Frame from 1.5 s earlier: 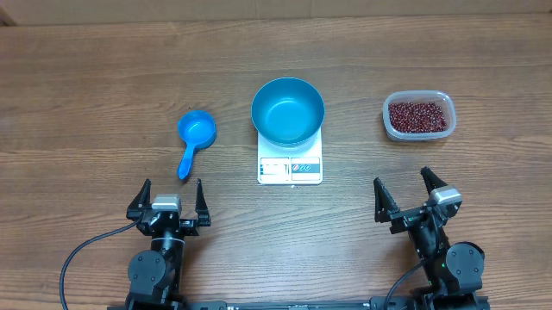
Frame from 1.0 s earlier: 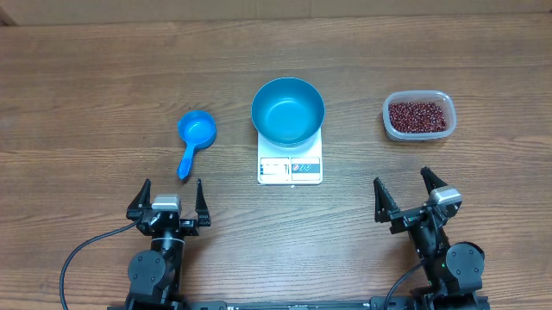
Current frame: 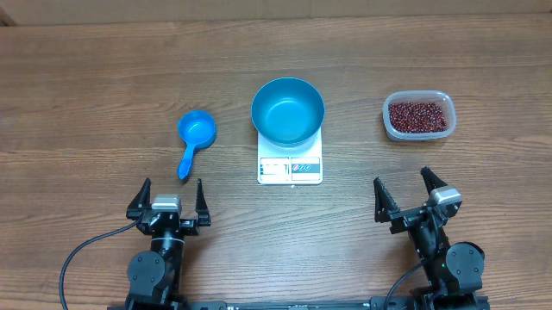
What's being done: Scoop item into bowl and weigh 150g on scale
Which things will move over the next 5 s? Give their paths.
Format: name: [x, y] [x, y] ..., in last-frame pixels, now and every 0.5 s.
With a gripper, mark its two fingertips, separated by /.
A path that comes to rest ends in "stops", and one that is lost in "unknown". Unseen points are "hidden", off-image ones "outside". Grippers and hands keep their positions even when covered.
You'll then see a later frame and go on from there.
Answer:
robot's left gripper: [151, 180]/[199, 181] [119, 177]/[179, 180] [129, 130]/[189, 139] [163, 118]/[212, 125] [199, 147]/[199, 147] [161, 144]/[165, 144] [174, 175]/[179, 173] [191, 172]/[195, 171] [181, 155]/[213, 143] [184, 155]/[219, 144] [185, 153]/[220, 144]

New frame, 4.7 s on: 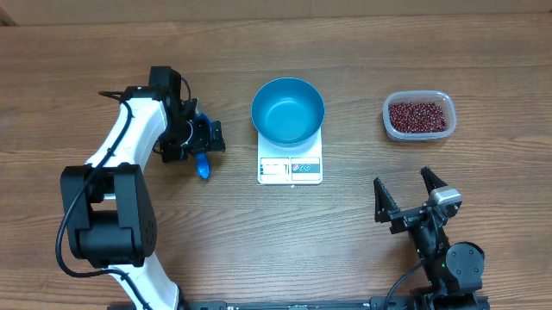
robot's left gripper: [188, 157]/[223, 147] [184, 151]/[220, 143] [193, 152]/[213, 147] [197, 149]/[211, 146] [188, 156]/[201, 151] [190, 153]/[202, 149] [193, 150]/[204, 147] [196, 146]/[206, 143] [201, 145]/[208, 143] [201, 145]/[210, 143] [196, 146]/[215, 141]

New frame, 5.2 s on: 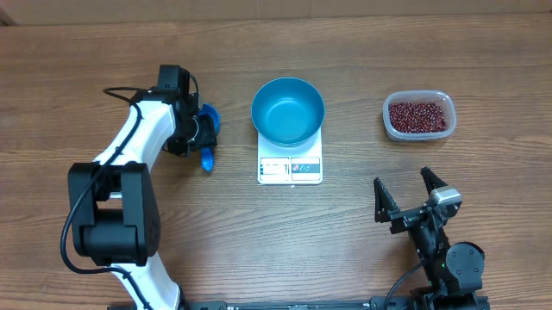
blue measuring scoop: [203, 130] [203, 131] [203, 130] [203, 129] [198, 111] [199, 97] [218, 96] [237, 94] [254, 76] [258, 69] [259, 70]
robot's left gripper: [197, 146]/[216, 142] [199, 145]/[214, 143] [200, 143]/[212, 140] [202, 143]/[210, 141] [205, 142]/[208, 141] [197, 102]/[200, 99] [217, 109]/[219, 106] [240, 111]/[242, 108] [259, 95]/[261, 92] [262, 89]/[264, 86] [263, 89]/[265, 85]
robot's right gripper: [379, 179]/[422, 169] [379, 179]/[422, 169] [379, 179]/[422, 169] [379, 179]/[422, 169] [379, 179]/[422, 169] [379, 179]/[422, 169] [379, 179]/[422, 169] [379, 179]/[423, 169] [373, 183]/[414, 169] [393, 168]/[440, 159] [360, 99]/[399, 90]

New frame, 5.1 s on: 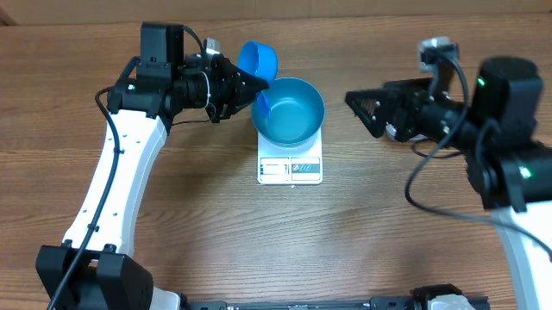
blue measuring scoop: [259, 71] [260, 83] [262, 84] [259, 86] [259, 88] [258, 86] [257, 86] [257, 86] [287, 86] [380, 94] [436, 104]
robot's left gripper: [263, 90]/[265, 85] [264, 99]/[266, 95] [265, 100]/[267, 96] [264, 100]/[265, 95] [265, 101]/[266, 96] [265, 99]/[266, 94] [264, 99]/[266, 94] [264, 99]/[266, 94] [258, 110]/[275, 69] [254, 95]/[278, 69] [231, 92]/[262, 69]
robot's right gripper: [349, 95]/[377, 88] [303, 97]/[337, 100] [283, 107]/[311, 110] [257, 110]/[286, 112] [261, 107]/[277, 109] [262, 107]/[272, 109] [262, 105]/[266, 105] [265, 104]/[265, 104] [280, 111]/[280, 111] [393, 93]/[393, 93] [452, 108]/[452, 109]

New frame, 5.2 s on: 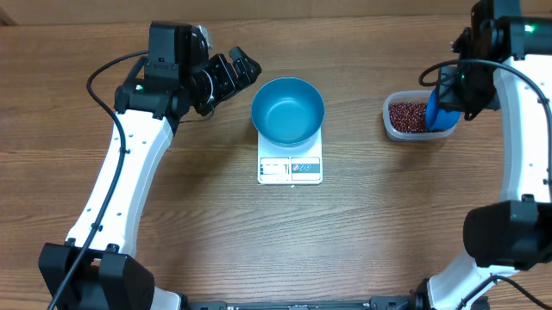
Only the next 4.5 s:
blue measuring scoop: [443, 107] [436, 108] [432, 108] stops
robot's right gripper: [448, 108]/[448, 108] [440, 108]/[440, 108] [430, 108]/[439, 108] [427, 102]/[453, 101] [439, 88]/[473, 94] [421, 108]/[450, 112] [421, 107]/[443, 108] [425, 109]/[436, 109] [426, 109]/[434, 109] [428, 108]/[431, 108]

